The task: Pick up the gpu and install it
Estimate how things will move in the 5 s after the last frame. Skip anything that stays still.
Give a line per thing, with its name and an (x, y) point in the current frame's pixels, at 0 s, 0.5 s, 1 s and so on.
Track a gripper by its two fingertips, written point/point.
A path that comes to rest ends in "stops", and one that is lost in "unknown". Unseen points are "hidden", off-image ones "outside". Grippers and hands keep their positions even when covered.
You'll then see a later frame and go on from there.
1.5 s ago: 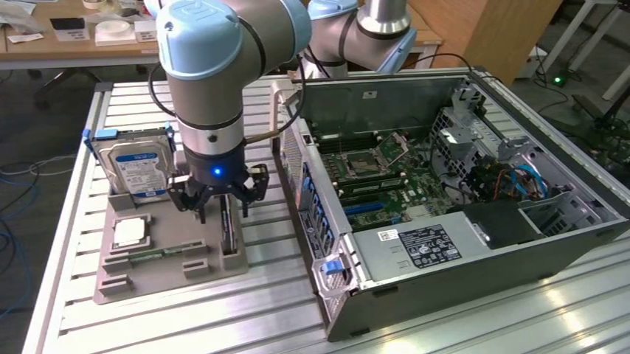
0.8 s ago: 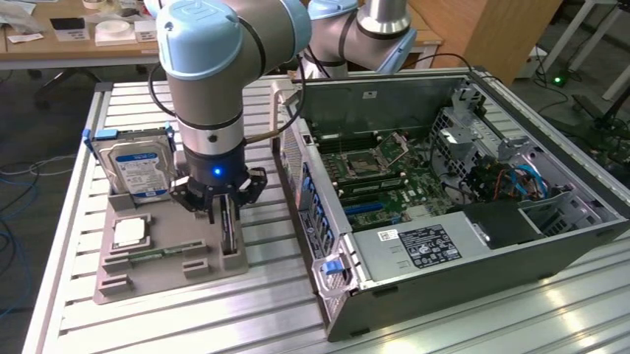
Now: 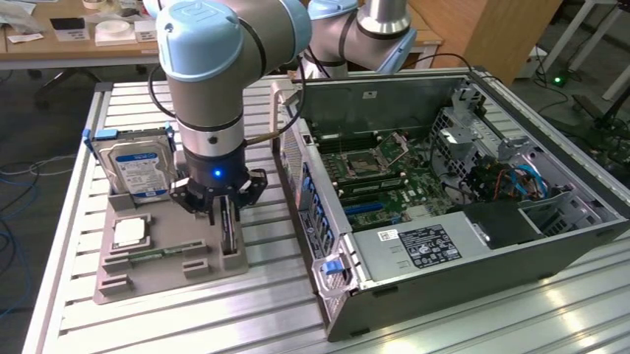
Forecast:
graphics card: (225, 215) (225, 215) (225, 215) (225, 215) (225, 215) (224, 212) (224, 210) (223, 207) (222, 203) (221, 196) (219, 189)
black two-finger gripper: (213, 224)/(238, 220) (214, 224)/(237, 221) (215, 224)/(236, 221) (217, 224)/(234, 222) (217, 224)/(233, 222) (217, 221)/(233, 219) (216, 218)/(232, 216) (215, 215)/(232, 213) (214, 211)/(231, 209) (213, 204)/(230, 202) (211, 198)/(229, 196)

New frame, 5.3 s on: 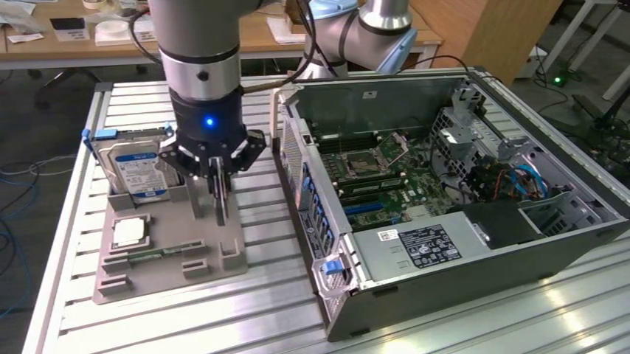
graphics card: (219, 185) (218, 181) (217, 177) (217, 173) (216, 169) (215, 163) (214, 156) (213, 149) (212, 141) (211, 132) (210, 125)
black two-finger gripper: (211, 194)/(228, 192) (210, 190)/(228, 188) (209, 186)/(227, 184) (209, 182)/(227, 180) (208, 179)/(227, 177) (207, 172)/(226, 170) (205, 164)/(225, 162) (204, 156)/(224, 154) (203, 148)/(223, 146) (201, 140)/(222, 138) (199, 134)/(221, 132)

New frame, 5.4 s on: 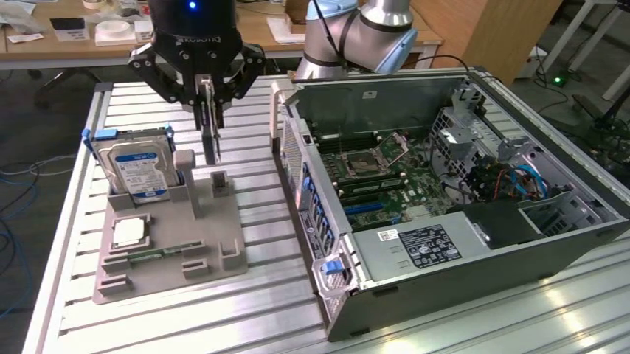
graphics card: (209, 120) (212, 119) (216, 118) (222, 117) (229, 116) (236, 116) (242, 115) (249, 114) (256, 113) (263, 113) (269, 112)
black two-finger gripper: (198, 130)/(220, 128) (201, 129)/(223, 127) (205, 129)/(226, 127) (211, 128)/(233, 126) (218, 127)/(239, 125) (224, 127)/(245, 125) (231, 126)/(251, 124) (238, 126)/(258, 124) (244, 125)/(264, 123) (251, 125)/(270, 123) (258, 124)/(277, 122)

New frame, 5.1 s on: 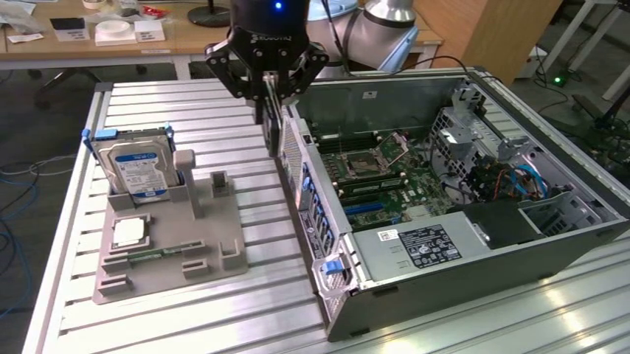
graphics card: (271, 112) (278, 112) (285, 111) (291, 110) (297, 109) (304, 108) (318, 108) (334, 107) (341, 106) (348, 106) (354, 105)
black two-finger gripper: (259, 124)/(279, 122) (265, 123)/(285, 121) (272, 123)/(291, 121) (279, 122)/(298, 120) (285, 121)/(304, 119) (292, 120)/(311, 118) (305, 119)/(324, 117) (321, 118)/(340, 116) (328, 117)/(347, 115) (335, 117)/(354, 115) (341, 116)/(359, 114)

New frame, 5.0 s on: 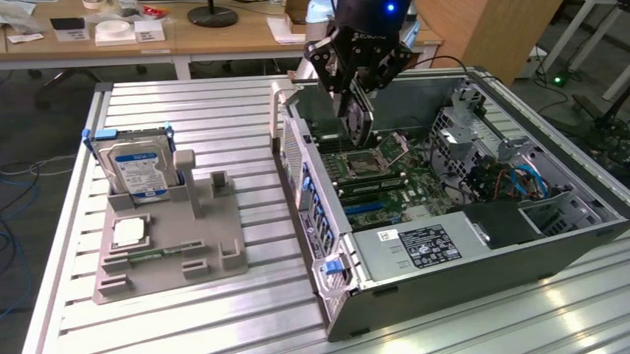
graphics card: (354, 105) (362, 105) (369, 104) (375, 104) (381, 103) (387, 103) (393, 102) (399, 102) (404, 101) (410, 101) (416, 100)
black two-finger gripper: (341, 116)/(359, 114) (348, 115)/(367, 113) (355, 115)/(373, 113) (361, 114)/(379, 112) (367, 114)/(385, 112) (373, 114)/(391, 112) (379, 113)/(397, 111) (385, 113)/(402, 111) (391, 113)/(408, 111) (396, 112)/(414, 110) (403, 112)/(420, 110)

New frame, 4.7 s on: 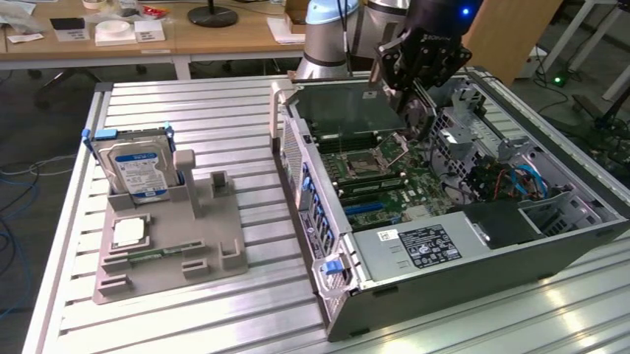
graphics card: (412, 100) (420, 100) (426, 99) (432, 98) stops
black two-finger gripper: (399, 112)/(416, 110) (406, 112)/(424, 110) (413, 111)/(430, 109) (419, 111)/(436, 108) stops

